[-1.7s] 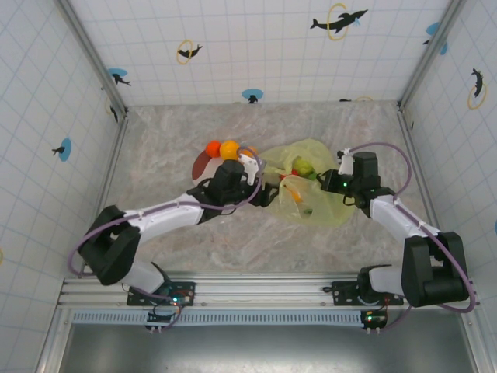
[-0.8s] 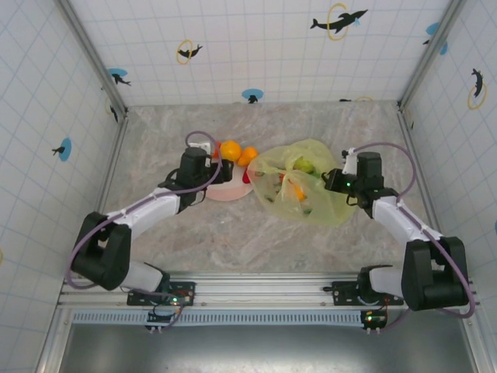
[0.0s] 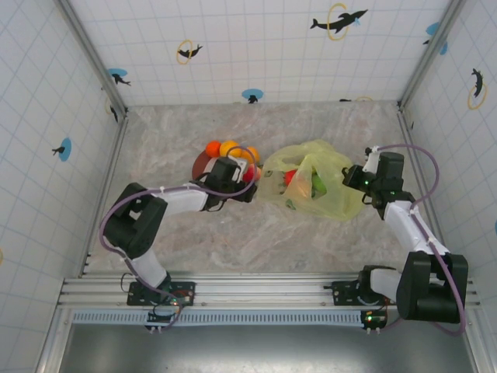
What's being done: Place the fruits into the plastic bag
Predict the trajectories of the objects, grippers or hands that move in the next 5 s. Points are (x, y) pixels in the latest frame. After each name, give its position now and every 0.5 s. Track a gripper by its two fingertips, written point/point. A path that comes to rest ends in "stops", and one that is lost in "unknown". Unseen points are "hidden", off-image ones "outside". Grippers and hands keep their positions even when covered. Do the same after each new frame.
red-yellow peach: (252, 173) (252, 173) (252, 173) (248, 173) (261, 176) (288, 184) (309, 193) (314, 198) (315, 200) hidden (315, 209)
robot's left gripper: (236, 183)/(255, 189) (247, 170)/(265, 176) (250, 171)/(266, 176) (243, 174)/(258, 179) (247, 176)/(261, 182) (287, 180)/(300, 189) (308, 195)/(318, 205) (322, 195)/(331, 204) (323, 196)/(334, 204) (322, 195)/(334, 204) (298, 183)/(310, 193)
robot's right gripper: (343, 169)/(343, 169) (342, 170)/(342, 170) (341, 170)/(341, 170) (341, 171)/(341, 171) (339, 170)/(339, 170) (336, 170)/(336, 170) (332, 171)/(332, 171) stops

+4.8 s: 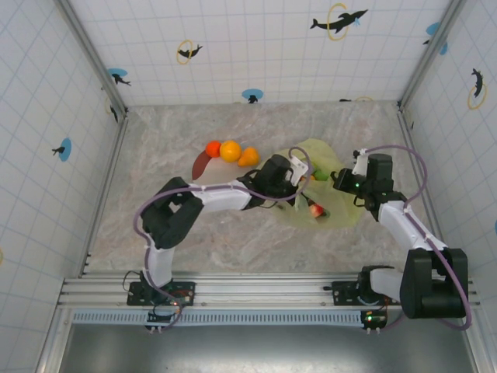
red-orange tangerine: (214, 148) (214, 148) (214, 148) (214, 148) (214, 149) (214, 149) (214, 150) (204, 151) (233, 159) (270, 169) (308, 180)
robot's left gripper: (308, 190)/(321, 199) (279, 186)/(291, 197) (229, 164)/(246, 166) (192, 144)/(210, 137) (201, 144)/(218, 137) (206, 149)/(221, 143) (206, 151)/(220, 146) (199, 152)/(212, 147) (250, 176)/(262, 178) (295, 187)/(307, 193) (312, 183)/(324, 190)

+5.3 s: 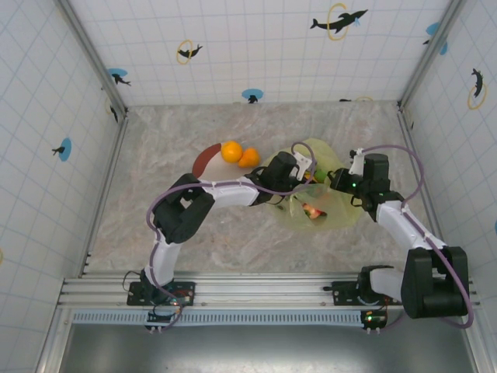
red-orange tangerine: (321, 188) (337, 194) (343, 197) stops
large yellow orange: (231, 152) (231, 152) (231, 152) (231, 152) (231, 152) (231, 152) (232, 152) (233, 152) (229, 154) (259, 175) (285, 180)
robot's left gripper: (312, 185)/(325, 192) (312, 182)/(326, 190) (287, 185)/(300, 194) (249, 172)/(264, 178) (212, 151)/(234, 149) (215, 146)/(236, 139) (223, 147)/(242, 141) (226, 152)/(242, 146) (217, 150)/(233, 145) (252, 173)/(267, 174) (285, 193)/(299, 198)

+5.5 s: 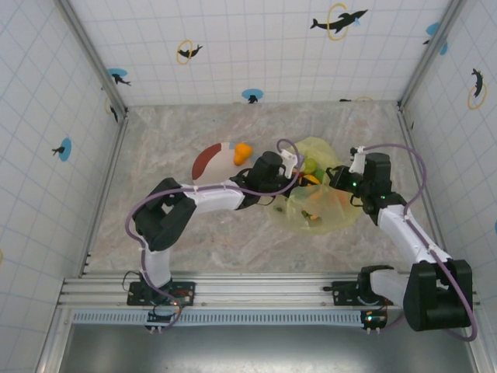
large yellow orange: (310, 184) (311, 184) (317, 192) (323, 200) stops
robot's left gripper: (305, 183)/(319, 189) (315, 187)/(328, 192) (314, 184)/(329, 190) (306, 180)/(321, 189) (272, 188)/(285, 197) (233, 161)/(253, 165) (223, 154)/(247, 156) (230, 151)/(253, 154) (233, 147)/(255, 151) (235, 149)/(253, 152) (232, 151)/(247, 154)

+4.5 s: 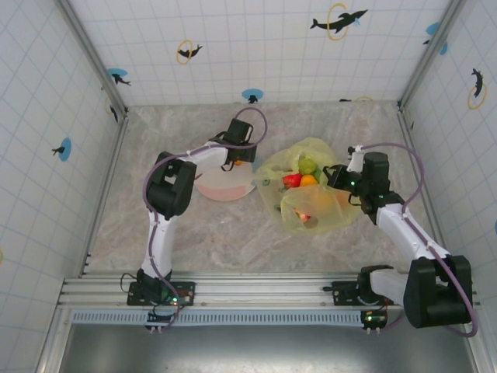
yellow-orange pear: (241, 154) (237, 156) (238, 173) (269, 179) (291, 183) (300, 182) (295, 189) (285, 198) stops
robot's left gripper: (235, 149)/(253, 152) (232, 151)/(248, 154) (232, 169)/(246, 171) (273, 189)/(286, 194) (299, 182)/(310, 188) (305, 175)/(319, 180) (304, 173)/(320, 179) (293, 176)/(307, 186) (258, 192)/(272, 200) (263, 201)/(276, 202) (276, 205)/(276, 205)

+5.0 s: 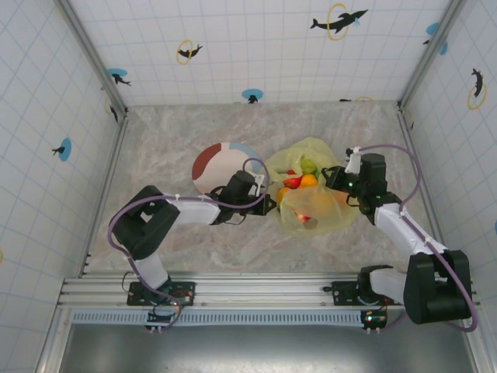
yellow-green plastic bag: (311, 187) (316, 178) (307, 173) (301, 179) (302, 176) (302, 173) (301, 171) stops
red-yellow peach: (304, 213) (313, 210) (316, 212) (314, 210) (316, 208) (313, 208) (307, 208) (303, 208) stops
red-orange tangerine: (342, 197) (337, 199) (333, 197) (330, 196) (334, 193) (331, 195) (326, 199) (322, 201) stops
large yellow orange: (322, 202) (315, 197) (306, 202) (296, 205) (297, 203) (297, 200) (294, 198) (292, 196) (290, 193) (289, 191) (287, 192)
yellow-orange pear: (286, 197) (292, 192) (285, 194) (277, 202) (279, 200) (280, 197) (281, 194) (281, 191) (279, 187) (276, 184) (273, 184)
bright red fruit: (292, 180) (297, 173) (291, 169) (281, 177) (283, 174) (283, 171) (282, 169) (281, 167) (279, 165) (278, 164) (276, 169)
light green fruit: (308, 165) (306, 165) (298, 164) (288, 168) (290, 168) (290, 165) (289, 162) stops
small orange fruit: (308, 182) (317, 184) (304, 179) (291, 185) (293, 181) (292, 179) (291, 178) (289, 177) (288, 175) stops
dark green fruit: (318, 176) hidden (315, 180) (309, 183) (311, 181) (311, 181) (308, 183) (307, 184) (306, 180) stops
robot's left gripper: (276, 205)/(276, 205) (292, 178)/(292, 178) (277, 157)/(277, 157) (269, 170)/(269, 170) (257, 170)/(257, 170) (284, 150)/(284, 150) (274, 138)/(274, 138) (265, 141)/(265, 141) (266, 157)/(266, 157) (269, 148)/(269, 148) (260, 147)/(267, 147)
robot's right gripper: (322, 170)/(322, 170) (337, 156)/(337, 156) (341, 150)/(342, 150) (325, 153)/(325, 153) (338, 145)/(338, 145) (333, 145)/(333, 145) (333, 149)/(333, 149) (331, 149)/(332, 149) (326, 158)/(326, 158) (339, 153)/(339, 153) (328, 158)/(333, 159)

